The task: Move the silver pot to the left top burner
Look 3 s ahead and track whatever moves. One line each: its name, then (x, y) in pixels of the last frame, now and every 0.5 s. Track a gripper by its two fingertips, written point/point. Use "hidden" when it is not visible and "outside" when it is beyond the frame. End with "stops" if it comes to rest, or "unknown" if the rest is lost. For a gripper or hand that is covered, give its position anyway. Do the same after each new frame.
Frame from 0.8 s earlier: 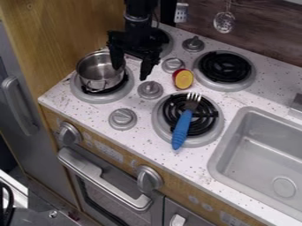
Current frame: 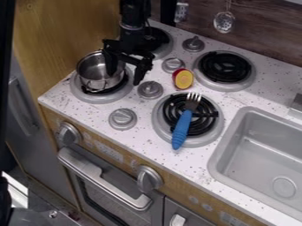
silver pot: (101, 71) (100, 72) (100, 71) (114, 50) (141, 39) (145, 40) (148, 48)
black robot gripper: (111, 75)/(136, 85) (107, 79)/(124, 89) (114, 78)/(123, 84) (131, 59)/(136, 63) (155, 49)/(159, 53) (158, 51)/(164, 55) (145, 44)/(169, 54)

